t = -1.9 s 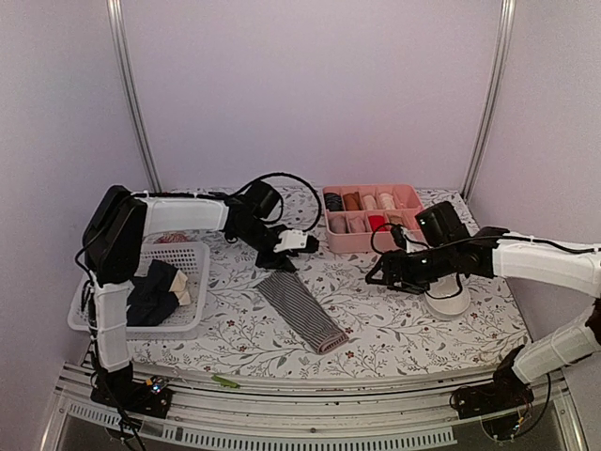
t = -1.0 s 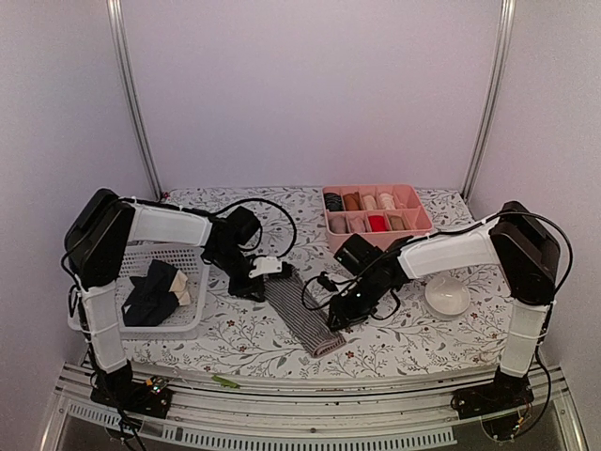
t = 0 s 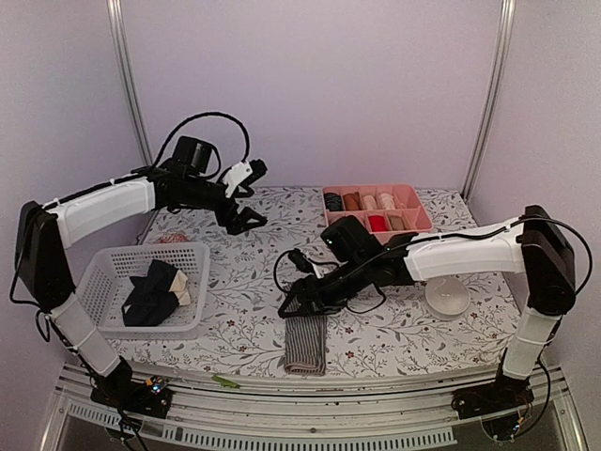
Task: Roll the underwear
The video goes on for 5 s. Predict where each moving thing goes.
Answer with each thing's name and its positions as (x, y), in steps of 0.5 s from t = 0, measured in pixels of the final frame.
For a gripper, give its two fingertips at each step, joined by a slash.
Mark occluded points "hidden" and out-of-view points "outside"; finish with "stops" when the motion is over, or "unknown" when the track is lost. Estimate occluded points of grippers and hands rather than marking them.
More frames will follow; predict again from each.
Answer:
robot's left gripper: (252, 195)/(265, 223) (243, 193)/(260, 217) (249, 212)/(261, 236) (270, 330)/(262, 364) (294, 351)/(286, 379) (299, 355)/(296, 366) (300, 352)/(299, 354) (297, 353)/(296, 354) (293, 355)/(293, 356) (291, 353)/(290, 355) (267, 273)/(264, 289)
robot's right gripper: (279, 316)/(298, 316) (281, 345)/(294, 352) (286, 321)/(297, 330) (296, 331)/(301, 333) (306, 349)/(307, 349) (305, 351)/(305, 351) (320, 329)/(331, 330) (326, 361)/(339, 342) (300, 371)/(310, 344) (303, 362)/(303, 360) (307, 364)/(308, 363)

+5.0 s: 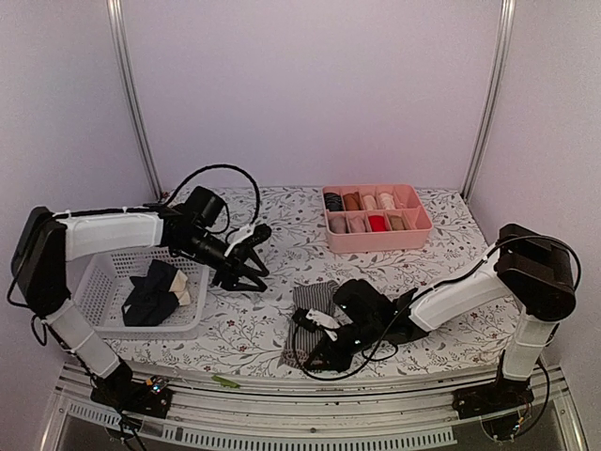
robot's left gripper: (269, 276)/(266, 291) (274, 335)/(268, 357) (293, 348)/(287, 366) (297, 353)/(296, 356) (304, 348)/(303, 350) (302, 347)/(301, 348) (298, 344)/(294, 346) (265, 277)/(263, 294) (290, 327)/(285, 349) (301, 336)/(299, 345) (297, 343)/(295, 347)
robot's right gripper: (307, 365)/(308, 363) (308, 360)/(309, 360) (305, 357)/(307, 358) (312, 348)/(317, 349) (345, 335)/(357, 324) (308, 359)/(316, 337) (305, 351)/(306, 348) (310, 351)/(311, 350) (307, 345)/(308, 346) (306, 343)/(307, 345) (331, 296)/(341, 297)

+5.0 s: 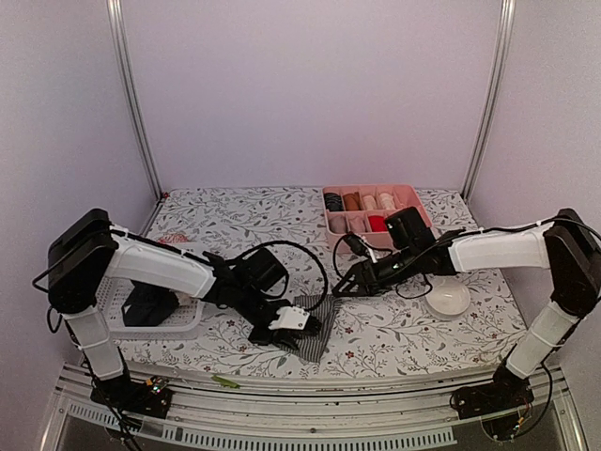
grey striped underwear: (308, 328) (309, 322) (309, 323) (307, 326) (301, 337) (301, 335) (301, 335) (299, 334) (298, 332) (295, 337) (296, 341)
robot's left gripper: (297, 342)/(296, 346) (302, 336)/(300, 337) (298, 338)/(297, 339) (297, 334)/(293, 337) (257, 245)/(257, 262) (278, 330)/(271, 354) (295, 339)/(292, 351) (288, 336)/(286, 340) (289, 336)/(288, 337) (286, 338)/(284, 339) (262, 265)/(259, 278)
robot's right gripper: (333, 295)/(343, 295) (314, 348)/(325, 327) (306, 355)/(312, 335) (306, 345)/(307, 342) (305, 353)/(307, 352) (307, 346)/(308, 348) (305, 345)/(307, 346) (323, 313)/(333, 314) (302, 343)/(313, 322) (299, 343)/(299, 341) (304, 347)/(305, 346)

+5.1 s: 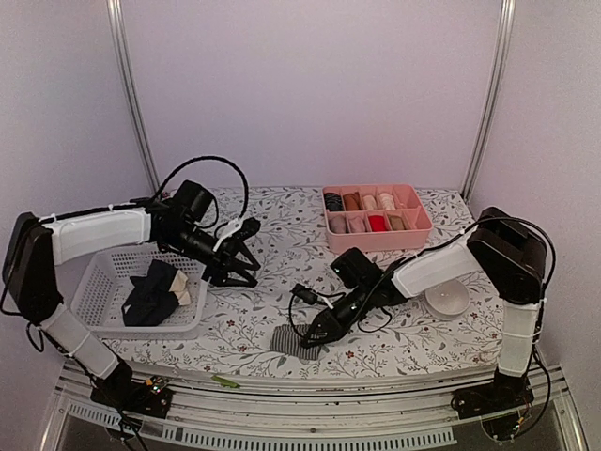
grey striped underwear: (296, 341) (297, 347) (298, 348) (299, 342) (300, 337) (300, 333) (300, 332) (344, 268) (405, 200) (412, 208) (416, 219)
robot's left gripper: (260, 269)/(256, 285) (283, 331)/(276, 355) (293, 345)/(290, 353) (292, 334)/(292, 335) (296, 330)/(296, 331) (300, 326)/(300, 326) (300, 311)/(299, 314) (271, 213)/(277, 230) (264, 211)/(275, 227) stops
robot's right gripper: (304, 347)/(305, 346) (308, 351)/(309, 351) (308, 349)/(309, 350) (330, 324)/(340, 314) (305, 348)/(315, 323) (305, 350)/(311, 325) (307, 338)/(309, 332) (346, 268)/(351, 265) (409, 200)/(415, 199) (424, 214)/(430, 212) (414, 226)/(419, 224)

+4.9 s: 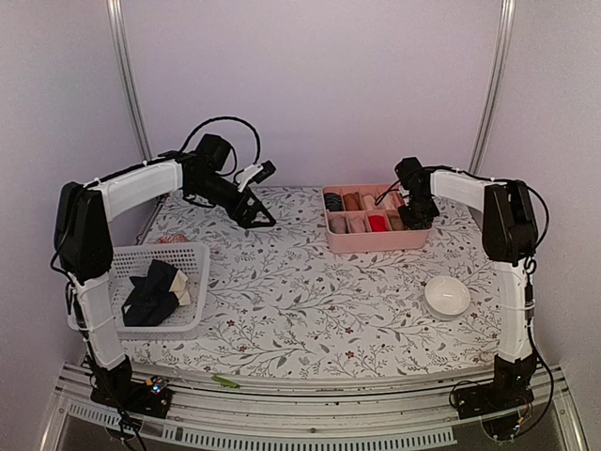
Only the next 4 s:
grey striped underwear: (416, 219) (418, 220) (424, 229) stops
pink divided organizer box: (377, 218) (377, 218) (381, 225) (383, 228) stops
robot's left gripper: (261, 208)/(273, 223) (260, 208)/(272, 221) (259, 212)/(270, 225) (259, 213)/(270, 226) (259, 211)/(271, 223) (260, 211)/(271, 222) (259, 209)/(271, 221) (237, 168)/(253, 181) (200, 115)/(223, 130)
robot's right gripper: (415, 225)/(420, 223) (414, 230)/(419, 229) (421, 241)/(427, 241) (419, 234)/(436, 234) (420, 235)/(438, 236) (427, 220)/(438, 221) (433, 243)/(435, 243) (429, 215)/(440, 215) (441, 139)/(473, 144)

